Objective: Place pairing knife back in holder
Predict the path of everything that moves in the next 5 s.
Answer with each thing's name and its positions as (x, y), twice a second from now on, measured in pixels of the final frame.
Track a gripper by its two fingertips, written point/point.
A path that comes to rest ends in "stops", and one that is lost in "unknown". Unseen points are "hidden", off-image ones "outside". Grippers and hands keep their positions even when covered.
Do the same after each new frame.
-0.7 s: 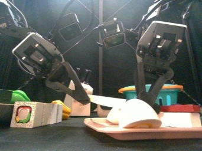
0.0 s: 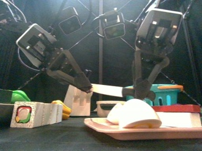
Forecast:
paring knife with black handle: (121, 92) (119, 75) (117, 59) (112, 60) (108, 65) (104, 70) (104, 73) (104, 76) (105, 77) (105, 78) (103, 78)
left gripper: (92, 88)/(89, 91) (78, 59)/(78, 65) (65, 31)/(66, 38) (62, 39)/(63, 45) (63, 57)/(62, 61) (64, 72)/(61, 75) (69, 78)/(66, 81) (74, 83)/(70, 87) (76, 85)/(71, 89) stops
right gripper: (138, 98)/(142, 99) (133, 79)/(137, 80) (129, 61)/(133, 60) (123, 60)/(127, 59) (118, 64)/(121, 63) (113, 67)/(116, 66) (113, 70)/(116, 69) (113, 73)/(116, 72) (114, 74)/(117, 74) (114, 75)/(117, 74) (112, 75)/(115, 74)

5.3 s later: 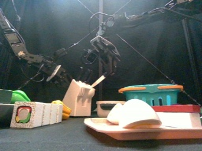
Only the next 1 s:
paring knife with black handle: (102, 78) (96, 80) (94, 81)
right gripper: (110, 75)/(113, 74) (104, 75)/(107, 75) (100, 76)/(103, 76)

